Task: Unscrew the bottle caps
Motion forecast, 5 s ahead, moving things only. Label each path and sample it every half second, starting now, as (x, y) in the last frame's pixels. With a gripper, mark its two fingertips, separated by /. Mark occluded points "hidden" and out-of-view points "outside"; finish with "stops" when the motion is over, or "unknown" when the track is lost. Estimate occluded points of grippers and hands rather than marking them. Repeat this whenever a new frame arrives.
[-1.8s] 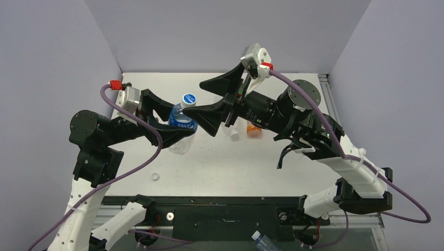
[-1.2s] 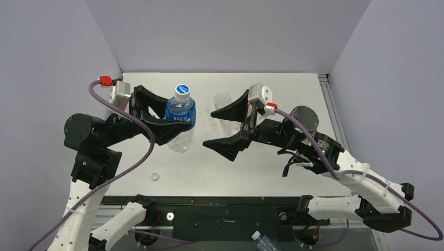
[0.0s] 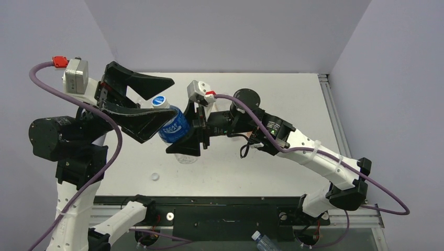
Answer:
clear bottle with blue label: (177, 131) (182, 128) (187, 126) (187, 125) (187, 131) (185, 132) (184, 136) (186, 139) (189, 137) (194, 134) (196, 127)
left gripper: (174, 82)/(178, 112) (176, 87)/(178, 111) (178, 93)/(178, 110) (179, 94)/(178, 107) (179, 99)/(178, 112) (178, 99)/(177, 113) (178, 95)/(177, 117) (181, 96)/(179, 118) (185, 99)/(182, 111) (186, 96)/(184, 107) (186, 89)/(185, 100)
right gripper: (178, 123)/(166, 150) (183, 122)/(172, 148) (189, 120)/(178, 146) (185, 116)/(176, 147) (177, 108)/(174, 137) (174, 109)/(171, 134) (173, 113)/(167, 136) (173, 115)/(169, 138) (177, 113)/(174, 136) (180, 108)/(179, 132) (180, 104)/(178, 125)

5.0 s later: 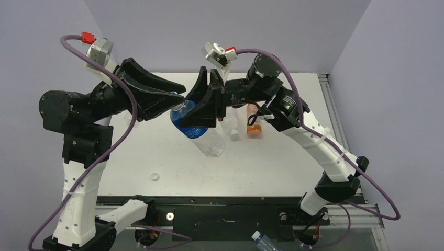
clear bottle with blue label: (196, 127) (192, 123) (201, 119) (202, 140) (187, 133) (189, 133) (191, 132) (193, 130) (193, 127) (192, 126) (191, 122)
left gripper: (186, 89)/(185, 100) (179, 81)/(181, 90) (171, 82)/(178, 109) (174, 90)/(174, 122) (177, 96)/(173, 132) (179, 96)/(176, 122) (181, 95)/(179, 111) (180, 95)/(178, 111) (178, 93)/(176, 118) (179, 92)/(177, 109) (179, 88)/(178, 101)
right gripper: (180, 103)/(178, 125) (176, 100)/(167, 115) (188, 98)/(180, 112) (187, 119)/(183, 144) (174, 109)/(170, 132) (175, 109)/(172, 131) (176, 108)/(174, 131) (180, 105)/(179, 129) (180, 103)/(179, 127) (178, 103)/(177, 127) (177, 100)/(175, 122)

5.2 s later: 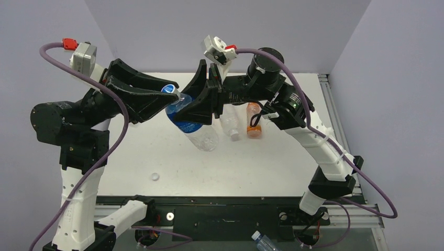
clear bottle with blue label: (190, 120) (189, 114) (192, 113) (195, 113) (188, 141) (181, 137) (186, 135) (187, 124) (184, 119) (184, 121) (198, 113)
left gripper: (179, 85)/(178, 98) (176, 77)/(179, 85) (171, 78)/(176, 95) (165, 80)/(172, 105) (173, 90)/(171, 123) (177, 100)/(171, 133) (180, 99)/(178, 113) (179, 87)/(180, 98) (169, 79)/(174, 88) (155, 74)/(167, 83) (152, 75)/(170, 94)
right gripper: (176, 98)/(173, 119) (176, 92)/(169, 108) (182, 91)/(173, 107) (188, 90)/(178, 107) (177, 117)/(173, 142) (169, 113)/(165, 138) (173, 110)/(171, 135) (174, 101)/(169, 121) (173, 95)/(163, 110) (177, 98)/(162, 110) (200, 94)/(181, 105)

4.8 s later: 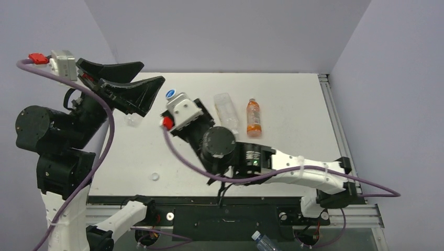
clear bottle with blue label: (187, 119) (219, 100) (187, 116) (180, 127) (178, 127) (176, 121) (176, 121) (177, 120) (178, 119) (178, 119) (178, 135)
left gripper: (144, 64)/(165, 79) (170, 96)/(181, 124) (182, 105)/(189, 137) (178, 120)/(183, 141) (174, 120)/(179, 141) (172, 114)/(178, 134) (173, 114)/(180, 133) (174, 113)/(181, 132) (176, 111)/(185, 129) (177, 112)/(187, 129) (178, 127)/(186, 147)
right gripper: (189, 102)/(168, 113) (223, 79)/(209, 88) (187, 94)/(174, 109) (177, 103)/(164, 129) (183, 105)/(172, 137) (179, 99)/(167, 123) (176, 87)/(160, 107) (177, 84)/(159, 104) (178, 88)/(165, 104) (175, 89)/(165, 103) (168, 109)/(170, 127)

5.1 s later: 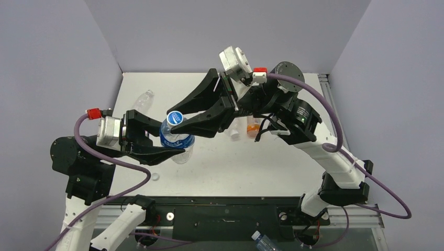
clear bottle with blue label: (178, 137) (178, 135) (179, 130) (177, 128) (191, 129) (190, 145) (186, 146) (181, 142) (183, 142) (184, 141) (184, 138)
left gripper: (178, 130)/(185, 150) (178, 127)/(186, 148) (178, 123)/(187, 144) (175, 120)/(186, 142) (172, 108)/(175, 144) (176, 99)/(174, 131) (178, 102)/(172, 132) (177, 107)/(170, 137) (178, 107)/(175, 121) (178, 105)/(176, 120) (178, 102)/(176, 116)
right gripper: (167, 112)/(171, 131) (178, 105)/(178, 131) (192, 95)/(185, 128) (176, 103)/(166, 132) (187, 107)/(179, 133) (181, 123)/(176, 150) (175, 125)/(172, 152) (169, 120)/(166, 147) (172, 121)/(170, 147) (173, 119)/(173, 146) (173, 115)/(172, 141)

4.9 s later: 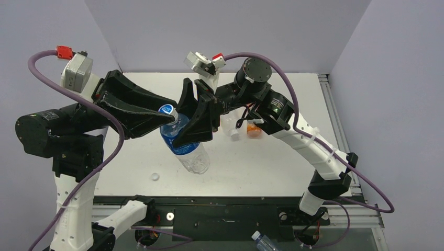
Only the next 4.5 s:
clear bottle with blue label: (183, 140) (185, 127) (185, 124) (180, 123) (175, 125) (204, 99) (187, 126) (179, 141) (181, 139) (182, 137)
left gripper: (178, 104)/(175, 119) (182, 91)/(180, 103) (180, 87)/(180, 99) (169, 86)/(174, 96) (161, 91)/(165, 99) (166, 91)/(175, 115) (172, 98)/(173, 127) (176, 105)/(173, 123) (178, 103)/(175, 122) (178, 101)/(177, 117)
right gripper: (172, 117)/(173, 144) (176, 106)/(170, 129) (176, 105)/(165, 123) (175, 103)/(158, 118) (171, 103)/(152, 120) (200, 82)/(187, 95) (179, 105)/(171, 127) (169, 117)/(164, 144) (170, 116)/(167, 142) (171, 115)/(168, 141)

